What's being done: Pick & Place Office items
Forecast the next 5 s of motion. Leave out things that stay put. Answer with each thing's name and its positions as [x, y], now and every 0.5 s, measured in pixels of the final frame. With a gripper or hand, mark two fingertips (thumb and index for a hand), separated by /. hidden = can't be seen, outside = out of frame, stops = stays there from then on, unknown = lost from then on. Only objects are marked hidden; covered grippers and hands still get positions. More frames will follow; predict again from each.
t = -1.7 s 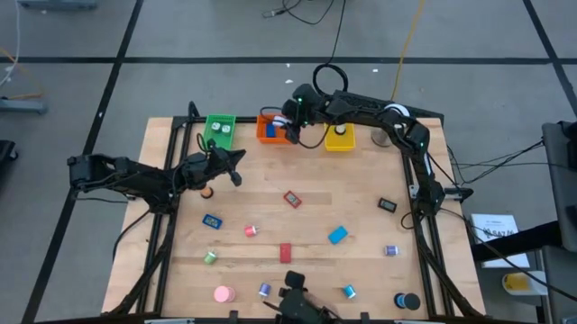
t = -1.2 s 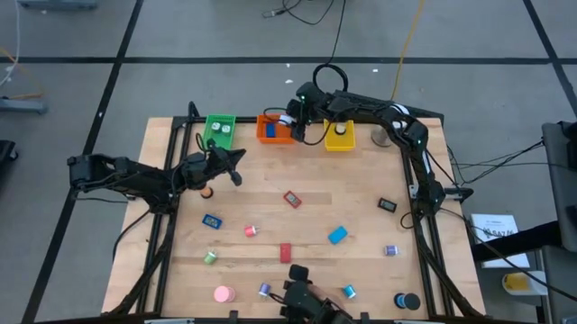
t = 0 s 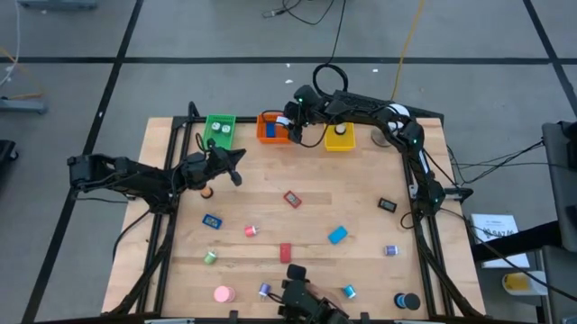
robot's left gripper: [246, 150]/[247, 151] [246, 150]/[247, 151] [246, 150]/[247, 151] [246, 151]/[247, 152] [250, 158]/[250, 159] [255, 166]/[255, 168] [259, 177]/[260, 178] [257, 186]/[257, 187] [245, 215]/[245, 219] [232, 234]/[231, 235] [228, 249]/[227, 253]
robot's right gripper: [283, 126]/[285, 119] [283, 126]/[286, 118] [284, 125]/[287, 116] [285, 118]/[288, 110] [309, 140]/[309, 139] [328, 158]/[328, 158] [333, 164]/[333, 164] [332, 174]/[332, 173] stops

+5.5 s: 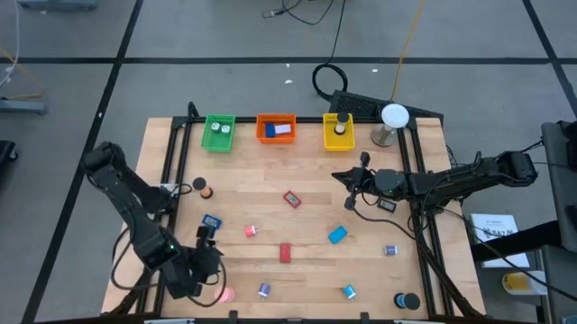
jar with pink lid: [225, 294] [224, 296] [223, 298] [223, 297] [223, 296] [226, 293] [232, 271] [253, 212] [272, 170] [281, 167] [290, 165]
robot's left gripper: [223, 256]/[220, 272] [225, 276]/[221, 300] [226, 280]/[222, 306] [228, 278]/[224, 303] [226, 277]/[223, 299] [227, 274]/[225, 288] [232, 261]/[229, 275] [255, 197]/[254, 210] [279, 158]/[280, 169] [288, 155]/[289, 165] [289, 156]/[290, 168]

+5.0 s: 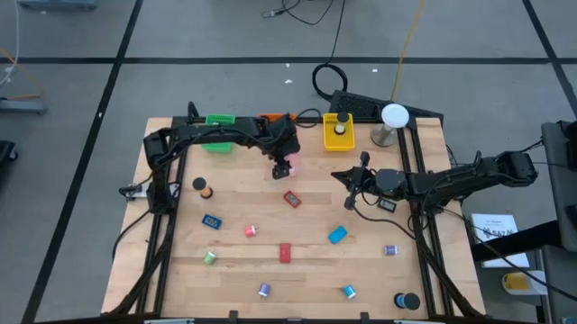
robot's left gripper: [289, 156]/[290, 168] [288, 149]/[290, 165] [279, 147]/[278, 163] [269, 153]/[270, 164] [262, 162]/[263, 165] [250, 168]/[250, 169] stops
robot's right gripper: [332, 173]/[332, 173] [332, 173]/[332, 173] [332, 173]/[332, 173] [332, 173]/[332, 173] [332, 173]/[332, 173] [332, 173]/[332, 173] [324, 160]/[324, 160] [302, 154]/[306, 148] [292, 162]/[299, 148] [284, 166]/[291, 150] [286, 168]/[292, 154]

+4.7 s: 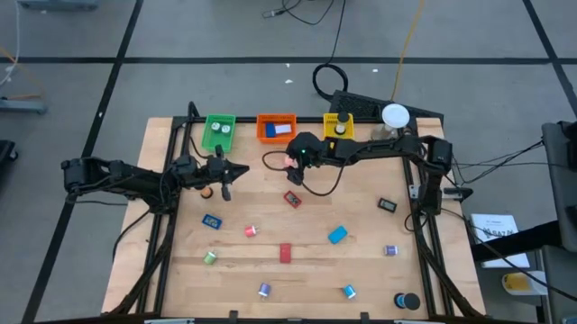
jar with pink lid: [290, 165] hidden hidden hidden hidden hidden hidden hidden [334, 131] stops
robot's left gripper: [250, 168]/[250, 169] [250, 168]/[250, 169] [250, 168]/[250, 169] [250, 168]/[250, 170] [250, 168]/[250, 169] [250, 168]/[250, 170] [250, 168]/[250, 170] [250, 168]/[250, 169] [254, 170]/[254, 172] [268, 184]/[268, 185] [284, 190]/[284, 193]
robot's right gripper: [285, 166]/[291, 151] [285, 166]/[290, 155] [293, 148]/[299, 139] [323, 122]/[331, 116] [329, 126]/[337, 122] [327, 128]/[335, 122] [326, 128]/[336, 122] [328, 120]/[338, 113] [333, 147]/[335, 145] [330, 173]/[330, 173] [333, 181]/[333, 181]

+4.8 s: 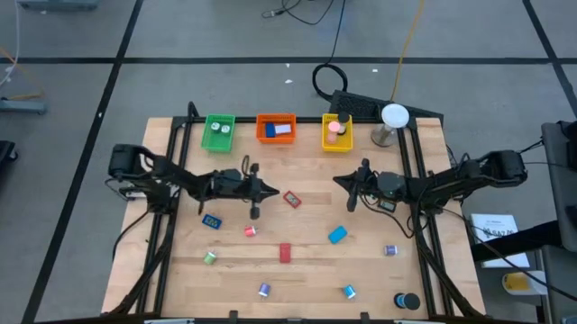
red eraser with dark label: [292, 199] [292, 199] [292, 199] [292, 199] hidden hidden hidden [270, 181] stops
robot's left gripper: [280, 192]/[280, 193] [288, 187]/[288, 195] [297, 194]/[293, 209] [294, 193]/[293, 201] [281, 180]/[282, 187] [274, 175]/[275, 190] [270, 173]/[272, 187] [271, 174]/[271, 187] [272, 172]/[272, 186] [269, 176]/[269, 189] [269, 178]/[269, 187]

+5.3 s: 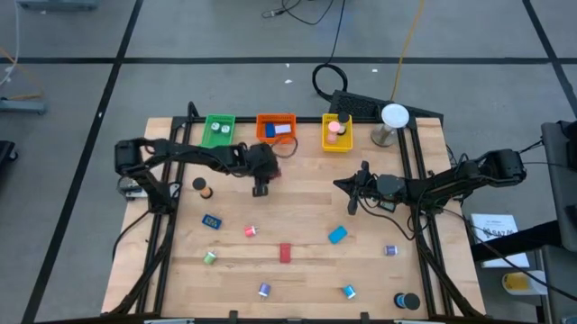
red eraser with dark label: [272, 174] hidden hidden [282, 134] stops
hand on the left: outside [245, 320]/[238, 312] [250, 315]/[245, 304] [251, 315]/[246, 304] [248, 319]/[242, 311] outside outside outside outside outside outside
robot's left gripper: [272, 169]/[272, 176] [272, 121]/[276, 128] [279, 130]/[281, 137] [277, 126]/[279, 137] [272, 142]/[273, 145] [274, 181]/[274, 183] [266, 210]/[266, 213] [248, 226]/[250, 242] [249, 226]/[252, 240] [251, 228]/[254, 240] [258, 227]/[259, 234]

